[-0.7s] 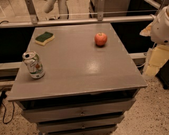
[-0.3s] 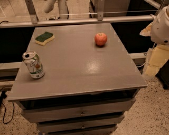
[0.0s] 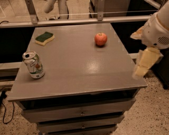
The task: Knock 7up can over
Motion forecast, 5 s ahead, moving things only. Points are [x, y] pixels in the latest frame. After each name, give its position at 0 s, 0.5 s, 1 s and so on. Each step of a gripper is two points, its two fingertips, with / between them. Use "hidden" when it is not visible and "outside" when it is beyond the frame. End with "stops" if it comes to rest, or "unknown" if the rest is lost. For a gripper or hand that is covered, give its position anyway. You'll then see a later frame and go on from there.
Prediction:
7up can: [34, 65] [34, 65] [34, 65] [34, 65] [34, 65] [34, 64] [34, 63] [45, 53] [58, 47] [72, 45] [77, 50]
robot gripper with yellow fingers: [135, 78]/[131, 36] [103, 81]/[98, 45] [77, 83]/[74, 49] [57, 84]/[57, 50] [43, 80]/[47, 50] [31, 75]/[38, 51] [19, 70]/[29, 51] [31, 60]/[39, 41] [46, 56]/[52, 36] [63, 56]/[64, 35] [69, 61]/[69, 40]

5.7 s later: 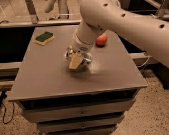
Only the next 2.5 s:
7up can: [78, 57] [76, 60] [73, 64] [71, 66] [71, 65] [71, 65]
robot gripper with yellow fingers: [71, 68]/[69, 48] [70, 73]/[68, 51] [69, 77]/[66, 53] [73, 75]/[70, 45] [82, 70]/[79, 39] [101, 64]/[98, 34]

